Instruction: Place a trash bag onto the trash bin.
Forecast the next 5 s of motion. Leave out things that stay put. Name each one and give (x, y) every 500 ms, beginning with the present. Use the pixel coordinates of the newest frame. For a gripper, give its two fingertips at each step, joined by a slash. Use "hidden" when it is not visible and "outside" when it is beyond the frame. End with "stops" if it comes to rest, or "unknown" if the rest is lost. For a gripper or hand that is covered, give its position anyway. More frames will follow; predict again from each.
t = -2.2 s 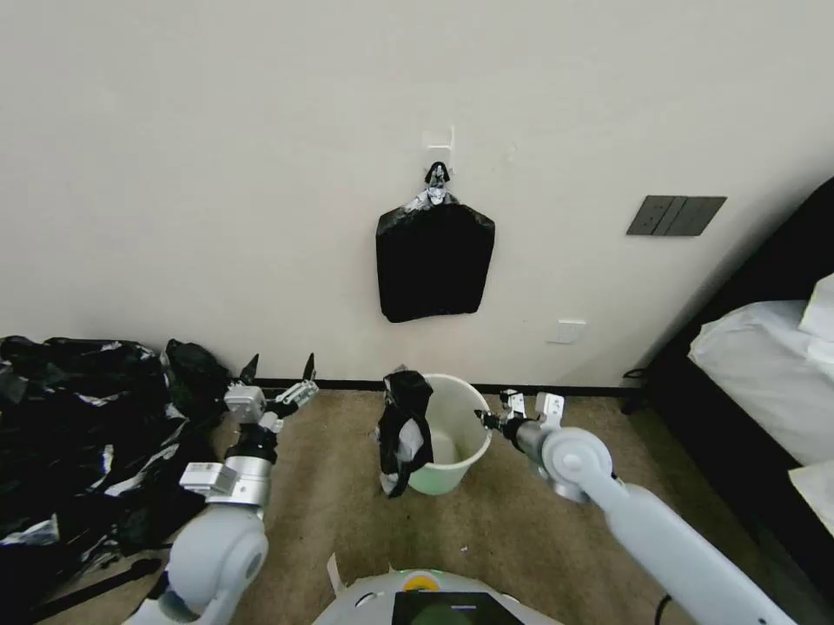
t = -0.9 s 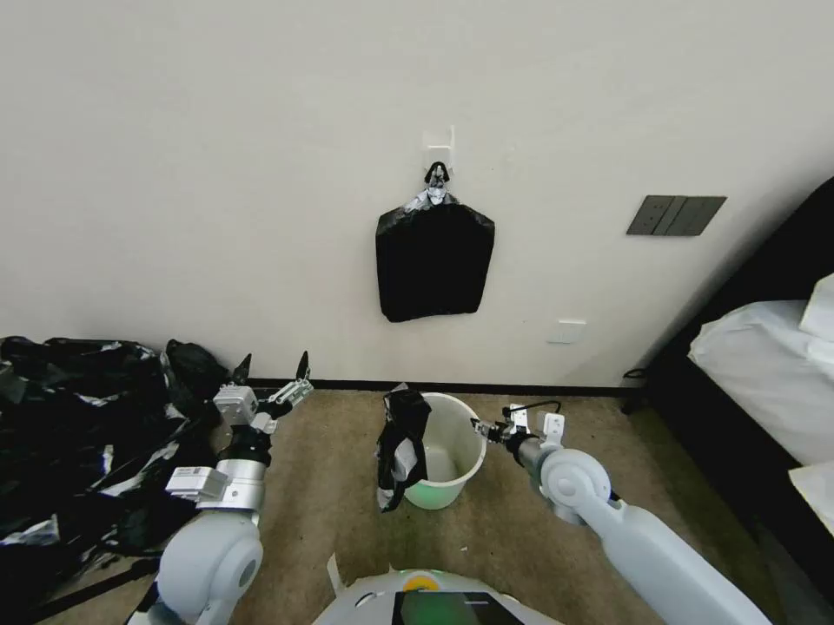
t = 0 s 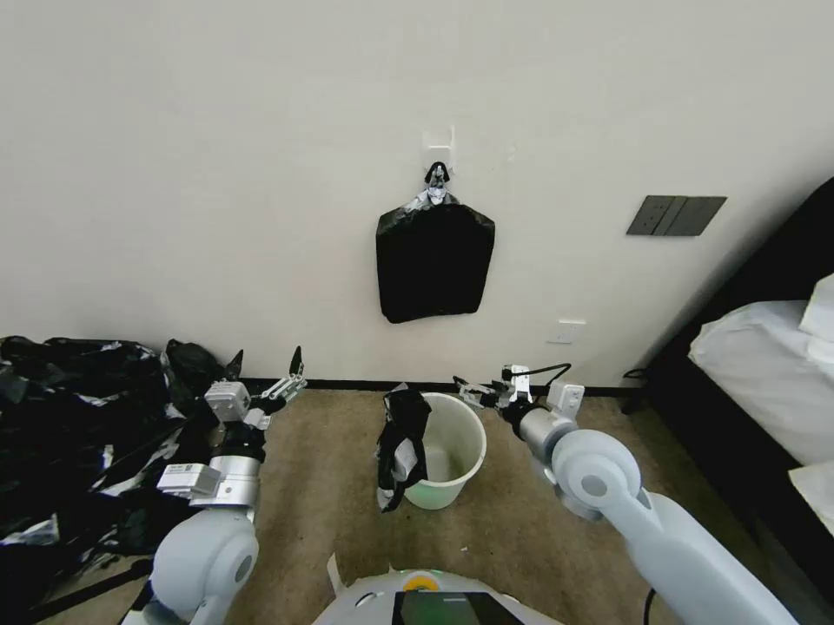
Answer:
robot's left gripper: (242, 352)/(298, 347) (240, 353)/(296, 348) (234, 350)/(290, 347) (239, 350)/(294, 349) (243, 350)/(298, 350) (247, 352)/(301, 351) (264, 360)/(315, 360) (330, 394)/(372, 401) (365, 406)/(402, 413) (371, 415)/(407, 424) (379, 415)/(415, 423)
robot's right gripper: (492, 380)/(455, 375) (468, 363)/(431, 363) (434, 379)/(398, 387) (419, 407)/(386, 414) (409, 416)/(390, 418) (405, 415)/(405, 415) (425, 406)/(425, 406) (413, 407)/(413, 407) stops

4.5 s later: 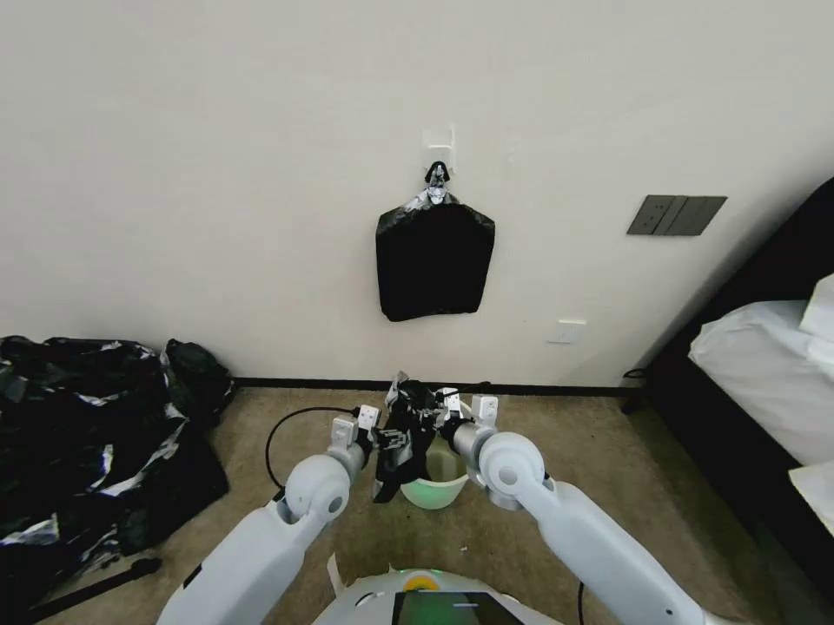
pale green trash bin: (437, 450) (437, 450) (437, 450) (437, 450) (437, 450) (439, 451) (428, 426) (420, 409) (416, 402) (415, 397) (409, 392)
black plastic trash bag: (405, 437) (405, 437) (405, 437) (406, 437) (406, 437) (410, 437) (402, 417) (403, 401) (413, 390) (413, 394) (406, 393)
robot's left gripper: (371, 415)/(407, 424) (379, 415)/(415, 423) (385, 421)/(415, 425) (385, 425)/(418, 428) (393, 431)/(410, 432) (399, 436)/(400, 436) (387, 423)/(387, 423) (373, 398)/(373, 398) (368, 397)/(368, 397) (368, 394)/(369, 394) (361, 387)/(362, 387)
robot's right gripper: (415, 407)/(415, 407) (416, 407)/(416, 407) (418, 407)/(418, 407) (419, 408)/(419, 408) (420, 409)/(419, 409) (423, 410)/(423, 410) (426, 396)/(426, 396) (444, 369)/(443, 369) (475, 354)/(475, 354) (481, 367)/(467, 366) (490, 357)/(450, 367)

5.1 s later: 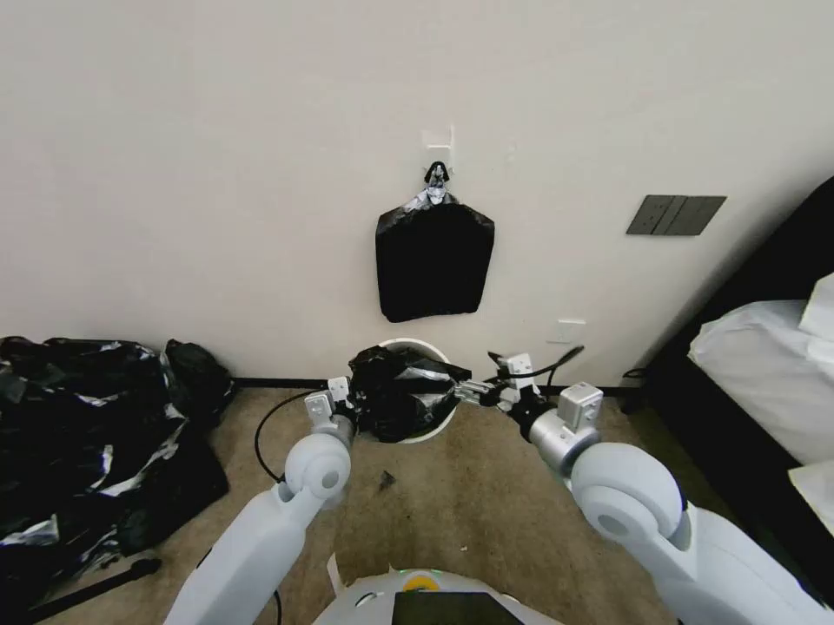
pale green trash bin: (408, 391) (409, 391) (411, 392) (412, 393) (418, 400) (423, 403) (420, 391) (415, 382) (409, 374) (402, 370) (403, 369)
black plastic trash bag: (404, 392) (404, 393) (403, 395) (403, 396) (408, 395) (412, 394) (409, 389) (403, 379) (398, 371) stops
robot's left gripper: (361, 386)/(361, 386) (358, 381)/(358, 381) (361, 380)/(362, 380) (364, 382)/(364, 382) (370, 379)/(371, 379) (376, 374)/(376, 374) (371, 368)/(371, 368) (368, 362)/(368, 362) (361, 361)/(362, 361) (356, 353)/(356, 353) (358, 348)/(358, 348)
robot's right gripper: (486, 350)/(443, 366) (436, 357)/(404, 387) (423, 365)/(407, 382) (410, 369)/(409, 369) (425, 334)/(423, 335) (446, 336)/(444, 337) (453, 342)/(451, 342) (462, 340)/(458, 340) (495, 316)/(470, 315) (456, 363)/(419, 358) (404, 381)/(368, 411)

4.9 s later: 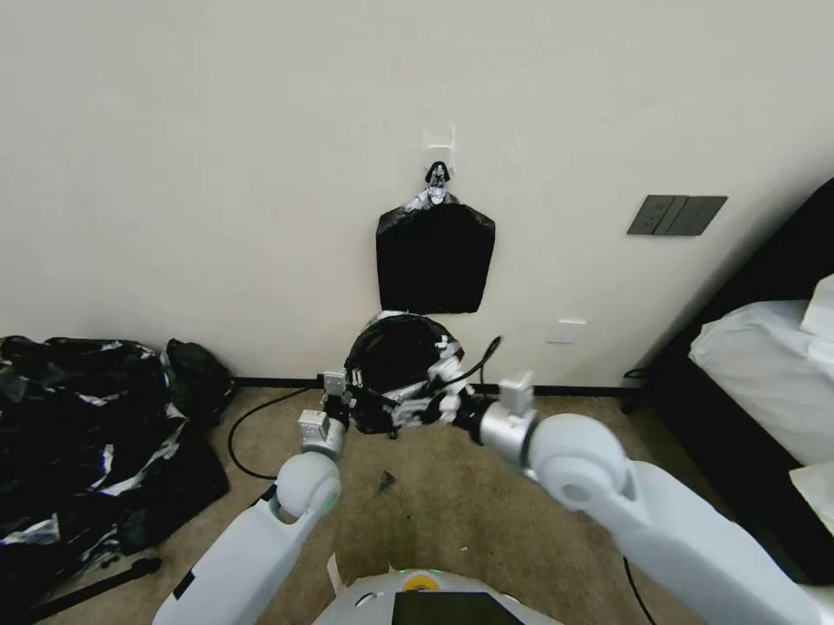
pale green trash bin: (403, 370) (404, 368) (404, 367) (399, 361) (397, 354) (399, 349) (401, 345) (404, 345) (401, 346) (395, 349) (398, 355)
black plastic trash bag: (400, 371) (403, 370) (402, 368) (395, 362) (392, 357) (395, 354) (397, 351) (404, 349) (401, 350) (397, 353) (399, 359)
robot's right gripper: (412, 371)/(375, 397) (405, 385)/(382, 407) (403, 393)/(399, 397) (417, 397)/(415, 399) (426, 404)/(424, 406) (442, 396)/(440, 398) (456, 377)/(454, 379) (463, 372)/(461, 374) (484, 369)/(468, 380) (509, 328)/(467, 348) (452, 329)/(411, 342)

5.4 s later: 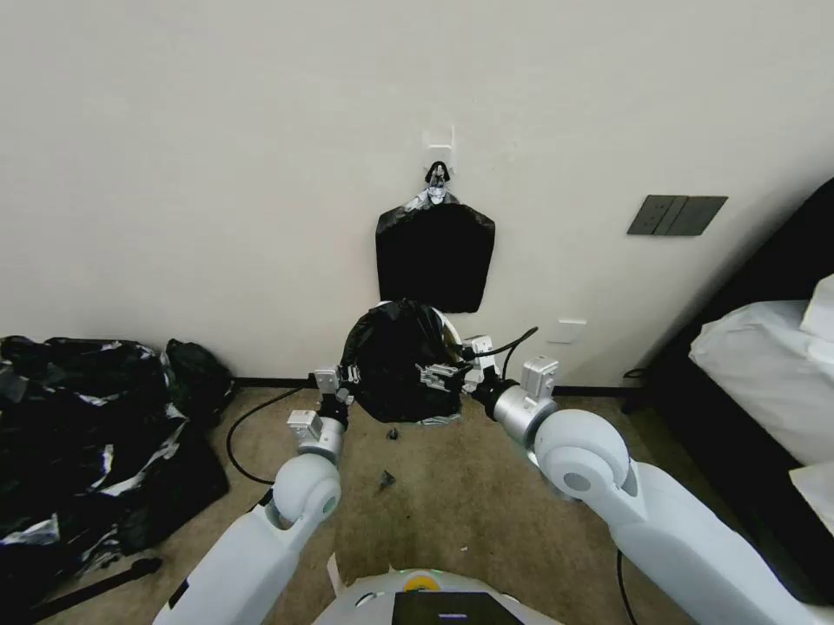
pale green trash bin: (400, 359) (403, 358) (404, 358) (404, 360) (404, 364) (407, 368) (410, 368) (412, 365) (410, 370) (407, 380) (411, 393)
black plastic trash bag: (400, 363) (402, 363) (403, 363) (405, 365) (408, 367) (412, 369) (414, 369) (414, 368) (412, 373) (409, 384) (412, 396)
robot's left gripper: (354, 346)/(355, 346) (355, 345)/(355, 345) (356, 344)/(357, 344) (356, 349)/(357, 349) (356, 352)/(356, 352) (358, 355)/(358, 355) (359, 356)/(359, 356) (366, 357)/(366, 357) (361, 364)/(361, 364) (363, 381)/(364, 381) (366, 390)/(366, 390)
robot's right gripper: (448, 344)/(411, 355) (449, 344)/(418, 353) (439, 346)/(430, 348) (442, 340)/(442, 340) (457, 328)/(457, 328) (470, 320)/(470, 320) (469, 324)/(467, 324) (464, 334)/(464, 334) (476, 337)/(464, 339) (513, 306)/(474, 307) (437, 348)/(411, 352)

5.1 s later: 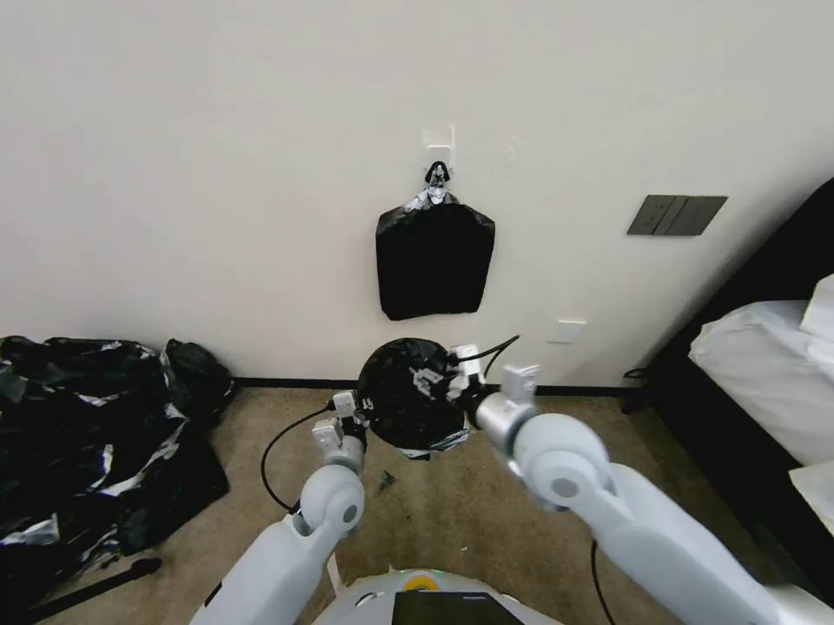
pale green trash bin: (412, 396) (420, 393) (427, 393) (434, 398) (437, 400) (440, 402) (444, 405) (448, 408) (444, 401) (436, 396) (431, 407)
black plastic trash bag: (413, 398) (420, 396) (427, 394) (434, 400) (438, 400) (442, 402) (446, 405) (450, 408) (444, 401) (436, 397) (432, 409)
robot's left gripper: (368, 387)/(368, 387) (375, 383)/(375, 383) (378, 380)/(379, 380) (383, 383)/(384, 383) (385, 384)/(386, 384) (388, 385)/(389, 385) (390, 387)/(391, 387) (392, 387)/(393, 387) (390, 385)/(391, 385) (385, 383)/(385, 383) (379, 399)/(380, 399)
robot's right gripper: (426, 361)/(406, 364) (411, 381)/(410, 381) (414, 385)/(414, 385) (418, 386)/(418, 386) (420, 387)/(420, 387) (422, 387)/(422, 387) (423, 386)/(423, 386) (425, 386)/(425, 386) (424, 385)/(423, 385) (415, 387)/(415, 387) (436, 350)/(436, 350)

